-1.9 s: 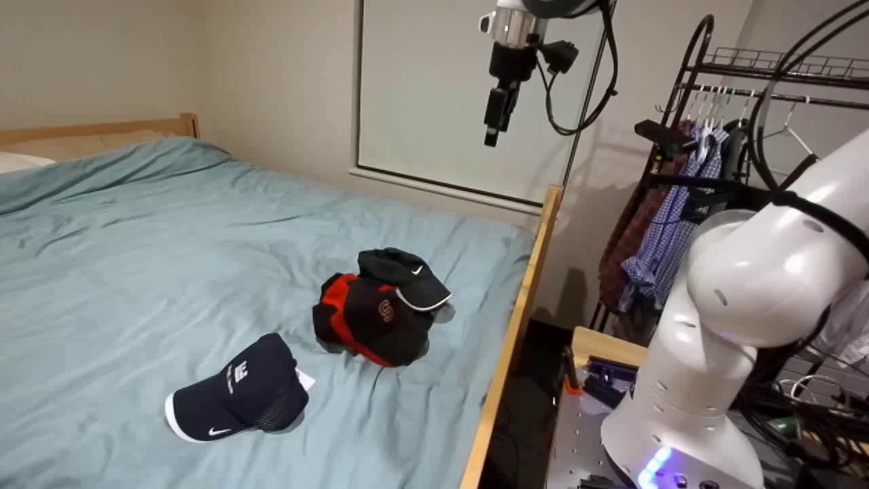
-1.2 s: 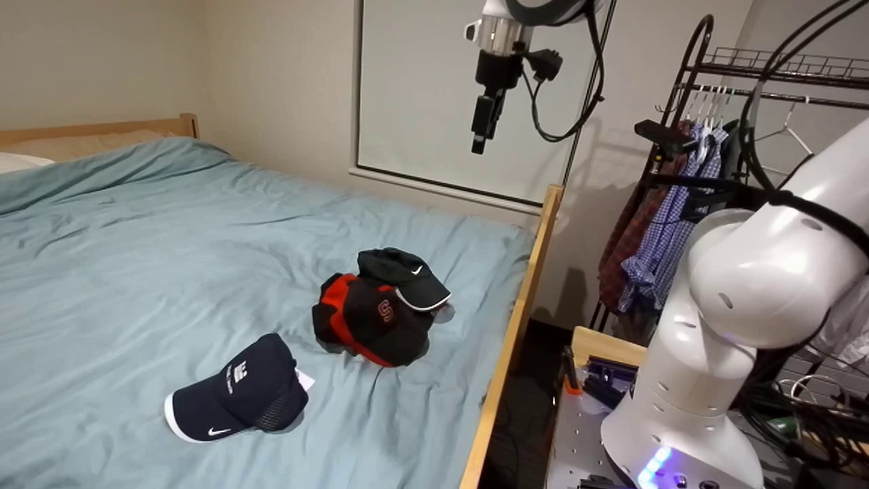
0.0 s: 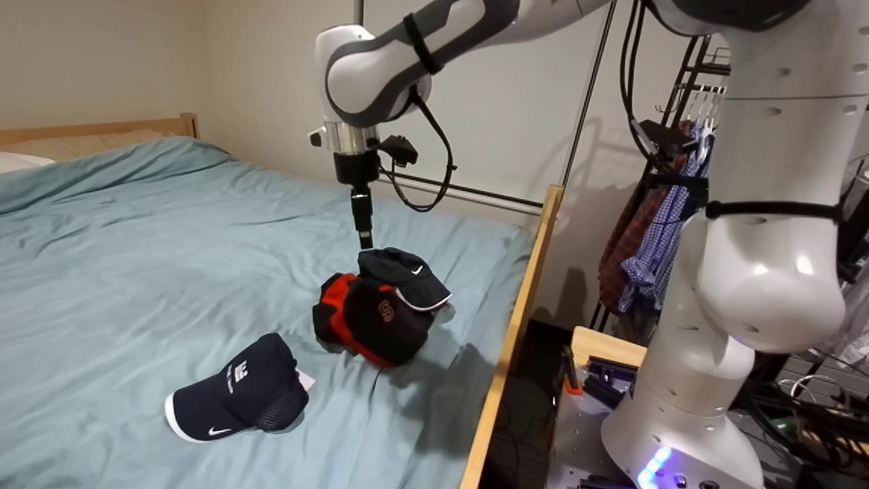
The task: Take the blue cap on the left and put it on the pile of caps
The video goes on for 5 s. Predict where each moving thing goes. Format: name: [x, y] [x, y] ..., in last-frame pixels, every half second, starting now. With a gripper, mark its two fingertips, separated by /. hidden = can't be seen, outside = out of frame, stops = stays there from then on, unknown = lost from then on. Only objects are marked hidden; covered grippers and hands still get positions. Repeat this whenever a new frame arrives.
gripper: [367, 229]/[368, 247] [304, 275]/[289, 302] [271, 299]/[254, 332] [260, 328]/[242, 366] [248, 358]/[229, 404] [239, 364]/[222, 413] [230, 359]/[202, 412] [220, 361]/[193, 414] [205, 361]/[179, 414] [193, 361]/[167, 414] [207, 360]/[185, 411]

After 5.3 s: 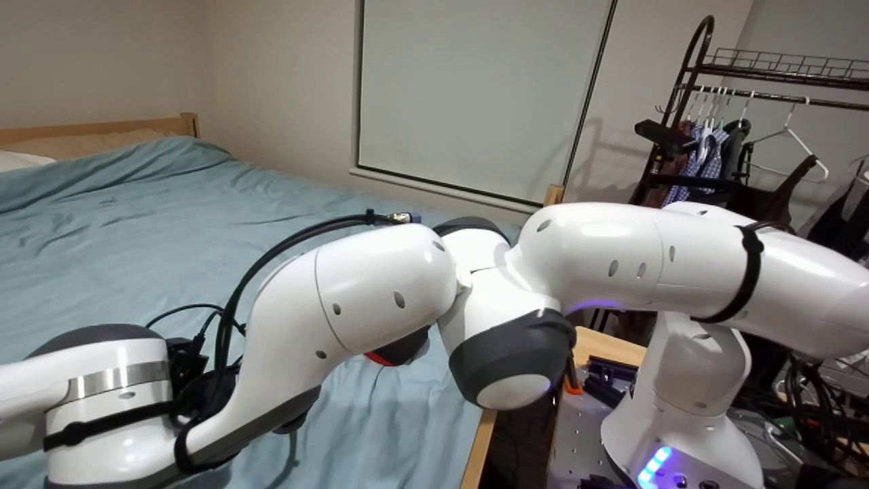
navy blue cap: [240, 391] [240, 391] [242, 388] [249, 384] [258, 374] [259, 364] [248, 339] [224, 293] [217, 296] [179, 309] [213, 311]
gripper: [198, 357]/[176, 409] [190, 359]/[168, 411] [178, 364]/[158, 416] [203, 360]/[189, 412] [225, 368]/[217, 407] [226, 384]/[224, 400] [215, 360]/[215, 364] [181, 306]/[183, 309] [176, 313]/[178, 316] [111, 312]/[112, 316] [160, 311]/[161, 314]

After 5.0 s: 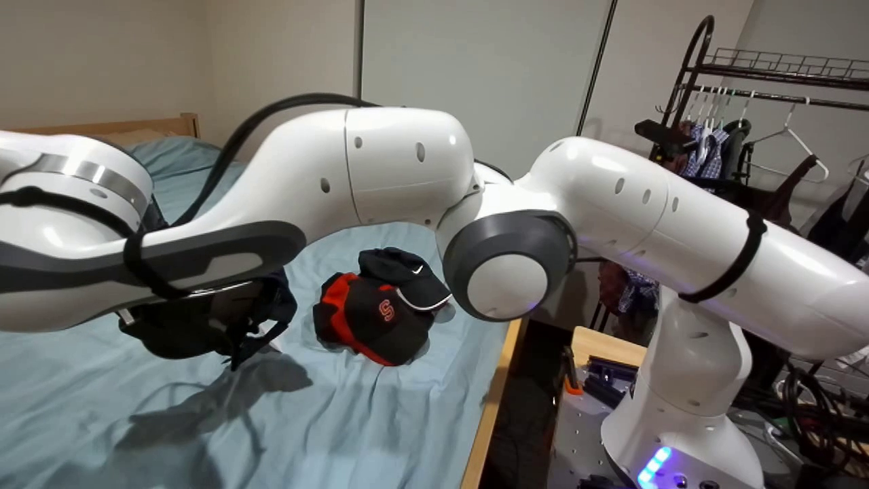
navy blue cap: [213, 311] [214, 311] [234, 320] [229, 334] [202, 339] [204, 315] [228, 274] [253, 232] [288, 198] [326, 165] [346, 167]
gripper: [160, 311]/[161, 314] [163, 310]/[164, 313] [183, 308]/[184, 311] [167, 305]/[165, 309] [160, 312]/[159, 316] [136, 251]/[133, 254] [174, 198]/[171, 201] [204, 187]/[201, 189] [298, 123]/[295, 125] [312, 113]/[309, 114] [344, 115]/[342, 116]

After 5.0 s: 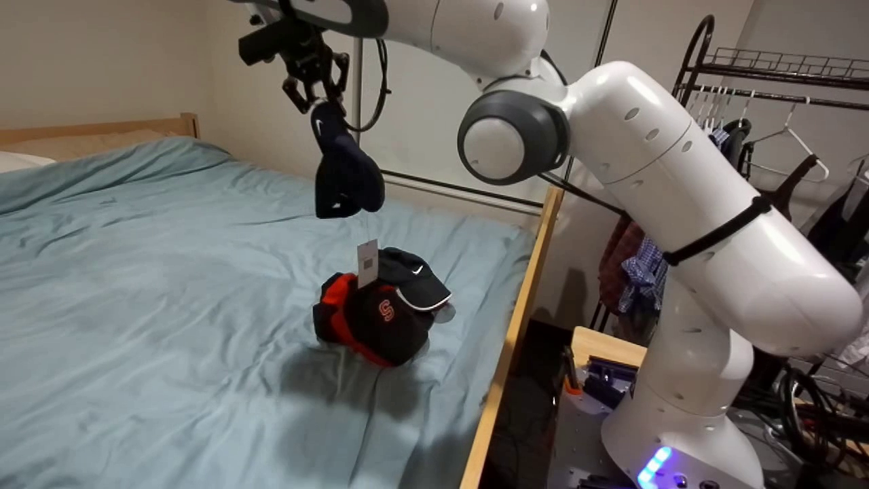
navy blue cap: [346, 167] [382, 170] [382, 173] [402, 191] [413, 219] [407, 239] [399, 253] [390, 247] [380, 241] [381, 243] [383, 250]
gripper: [344, 115]/[342, 116] [391, 120]/[389, 122] [390, 124]/[388, 125] [424, 146]/[422, 147] [437, 176]/[436, 177] [428, 196]/[427, 197] [435, 216]/[435, 217] [425, 212]/[425, 213] [410, 212]/[410, 213] [403, 225]/[403, 226] [417, 229]/[418, 230]

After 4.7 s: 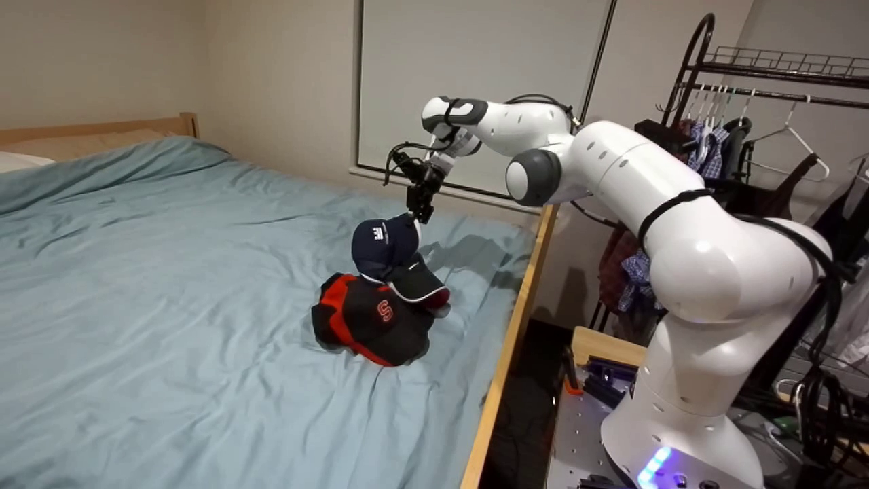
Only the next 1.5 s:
gripper: [410, 227]/[411, 228] [413, 233]/[418, 238] [423, 223]/[433, 242] [433, 187]/[442, 208]

